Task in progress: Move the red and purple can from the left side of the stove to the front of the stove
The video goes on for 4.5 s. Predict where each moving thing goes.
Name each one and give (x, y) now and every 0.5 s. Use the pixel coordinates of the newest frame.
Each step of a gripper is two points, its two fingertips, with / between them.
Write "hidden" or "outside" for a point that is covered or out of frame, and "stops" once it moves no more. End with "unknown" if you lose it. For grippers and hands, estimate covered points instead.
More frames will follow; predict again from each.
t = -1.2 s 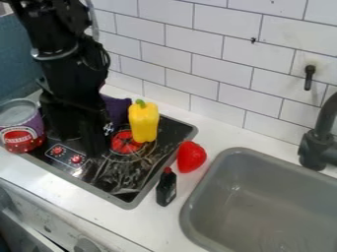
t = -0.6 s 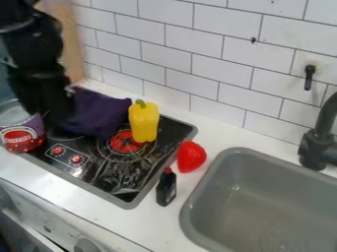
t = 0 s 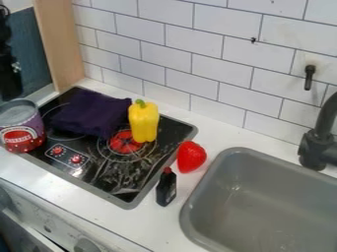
red and purple cherries can: (21, 126) (21, 126) (21, 126) (21, 126) (21, 126) (22, 127) (24, 128) (35, 149) (56, 157) (58, 157)
black robot gripper: (12, 99)/(0, 95) (1, 96)/(0, 94) (4, 102)/(0, 102) (7, 105)/(0, 108) (8, 112)/(0, 117) (16, 118)/(0, 126) (27, 120)/(0, 133) (35, 153)/(14, 167) (82, 169)/(55, 184) (86, 153)/(57, 168)

